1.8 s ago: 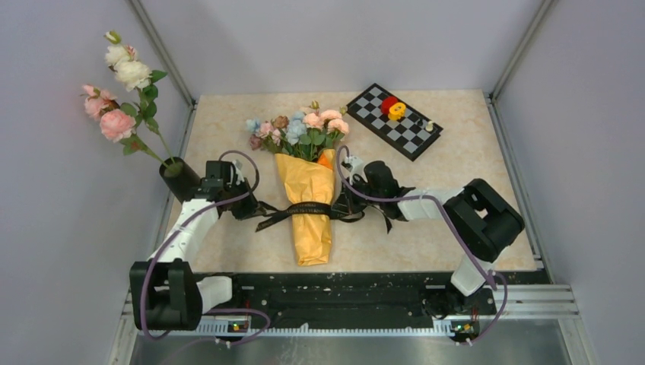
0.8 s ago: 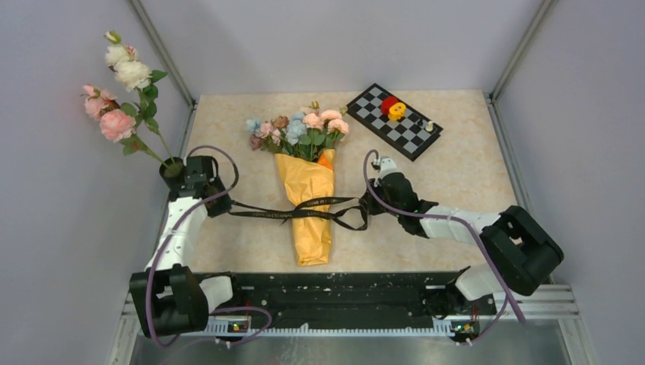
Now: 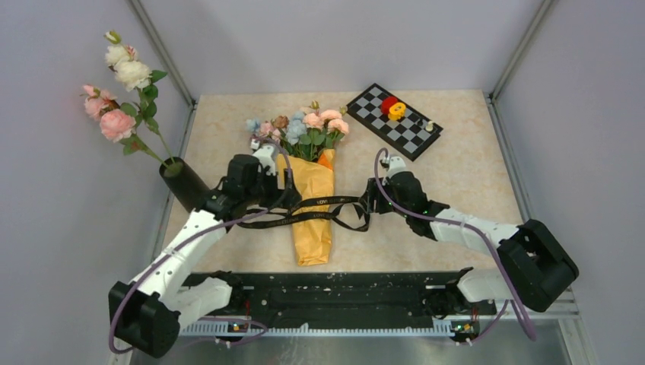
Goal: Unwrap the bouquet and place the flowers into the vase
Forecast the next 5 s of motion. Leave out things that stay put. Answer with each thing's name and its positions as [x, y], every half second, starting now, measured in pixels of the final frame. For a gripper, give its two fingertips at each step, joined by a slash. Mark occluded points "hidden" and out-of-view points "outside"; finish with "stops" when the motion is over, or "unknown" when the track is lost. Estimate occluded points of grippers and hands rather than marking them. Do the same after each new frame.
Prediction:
black ribbon: [310, 213] [310, 213] [310, 213] [310, 213] [310, 213] [311, 210] [305, 209] stops
robot's left gripper: [276, 195]/[300, 198] [314, 203]/[332, 217] [322, 210]/[331, 219] [325, 213]/[325, 213] [324, 205]/[324, 205] [310, 195]/[310, 195] [264, 183]/[264, 183] [227, 185]/[227, 185] [216, 186]/[216, 186] stops
robot's right gripper: [360, 199]/[374, 196] [372, 195]/[386, 193] [377, 197]/[392, 196] [377, 198]/[392, 197] [376, 199]/[391, 198] [367, 203]/[381, 200] [333, 198]/[346, 190] [321, 203]/[334, 193] [324, 203]/[334, 195] [333, 204]/[339, 200] [350, 197]/[350, 197]

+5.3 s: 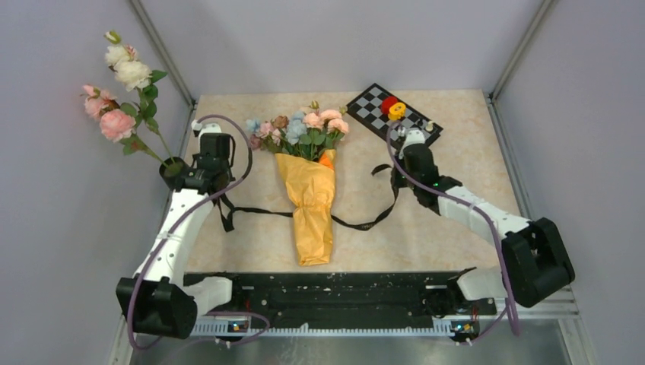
black ribbon: [304, 212] [314, 208] [314, 210] [314, 210] [319, 209] [325, 209] stops
robot's left gripper: [216, 177]/[216, 177] [214, 164]/[214, 164] [204, 173]/[232, 168] [221, 173]/[250, 167] [250, 176]/[274, 170] [287, 203]/[308, 194] [290, 209]/[310, 199] [297, 210]/[310, 203] [300, 209]/[307, 206] [301, 209]/[303, 208] [302, 208]/[302, 208]
robot's right gripper: [393, 172]/[393, 172] [449, 155]/[449, 155] [442, 166]/[462, 175] [429, 165]/[451, 174] [375, 190]/[392, 191] [342, 208]/[355, 209] [329, 224]/[340, 225] [325, 220]/[333, 222] [327, 220]/[329, 220] stops

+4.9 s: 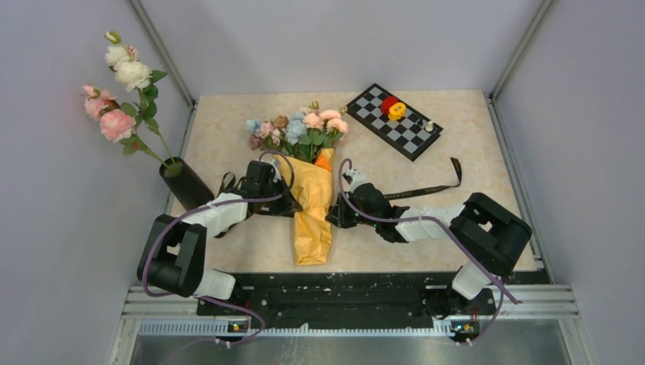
robot's right gripper: [326, 218]/[327, 217] [324, 219]/[329, 218] [327, 221]/[328, 221] [325, 212]/[325, 212] [316, 203]/[316, 203] [317, 212]/[330, 205] [330, 219]/[347, 215] [326, 219]/[339, 218] [325, 223]/[337, 222] [328, 222]/[333, 222] [339, 208]/[339, 208]

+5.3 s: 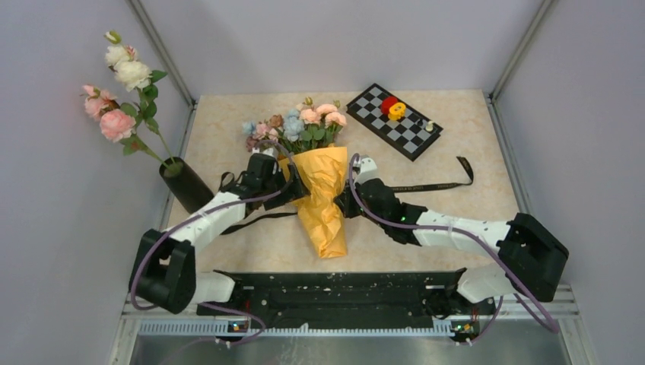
yellow-orange wrapping paper: [317, 198] [312, 200] [305, 202] [304, 203] [309, 204] [308, 206] [302, 209] [293, 212] [291, 213] [287, 215] [284, 216]
robot's left gripper: [286, 202]/[309, 193] [254, 194]/[280, 186] [227, 191]/[256, 182] [228, 189]/[257, 180] [257, 177]/[285, 174] [302, 179]/[329, 180] [298, 209]/[325, 206] [273, 232]/[300, 226] [288, 241]/[312, 232] [274, 246]/[296, 233] [260, 254]/[283, 238]
robot's right gripper: [335, 198]/[335, 198] [316, 201]/[316, 201] [292, 221]/[292, 221] [293, 218]/[306, 208] [336, 202]/[348, 199] [340, 212]/[349, 210] [342, 211]/[349, 210] [322, 224]/[325, 223] [313, 227]/[315, 226] stops

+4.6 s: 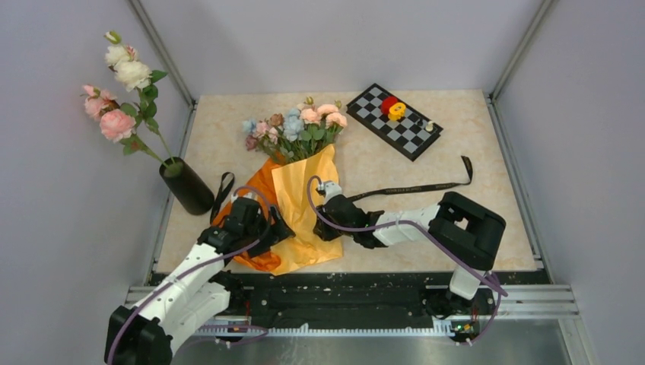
robot's left gripper: [271, 247]/[293, 234] [255, 254]/[278, 238] [251, 251]/[272, 232] [247, 195]/[273, 183] [233, 182]/[259, 172] [238, 186]/[264, 176] [239, 187]/[264, 177] [239, 186]/[265, 177] [243, 181]/[268, 173] [261, 201]/[282, 191] [285, 217]/[303, 208]
robot's right gripper: [314, 230]/[315, 230] [315, 229]/[316, 229] [315, 229]/[316, 229] [308, 222]/[312, 219] [298, 225]/[306, 219] [288, 233]/[296, 227] [288, 233]/[291, 231] [291, 229]/[291, 229] [310, 217]/[310, 217] [333, 207]/[333, 207] [346, 209]/[346, 209]

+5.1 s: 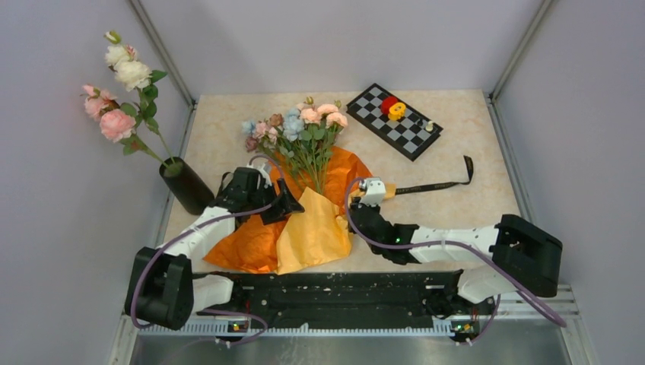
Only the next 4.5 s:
yellow-orange wrapping paper: [292, 216] [293, 215] [293, 215] [296, 215] [300, 213] [306, 208] [312, 203] stops
robot's left gripper: [288, 217]/[303, 209] [293, 217]/[302, 213] [294, 216]/[299, 214] [296, 215]/[296, 215] [297, 217]/[297, 217] [301, 211]/[301, 211] [304, 205]/[304, 205] stops
robot's right gripper: [349, 209]/[352, 209] [350, 202]/[374, 201] [359, 187]/[383, 188] [377, 192]/[383, 193] [395, 189]/[395, 189] [401, 187]/[401, 187] [404, 177]/[423, 181] [368, 192]/[378, 190] [355, 220]/[362, 220] [372, 215]/[379, 216]

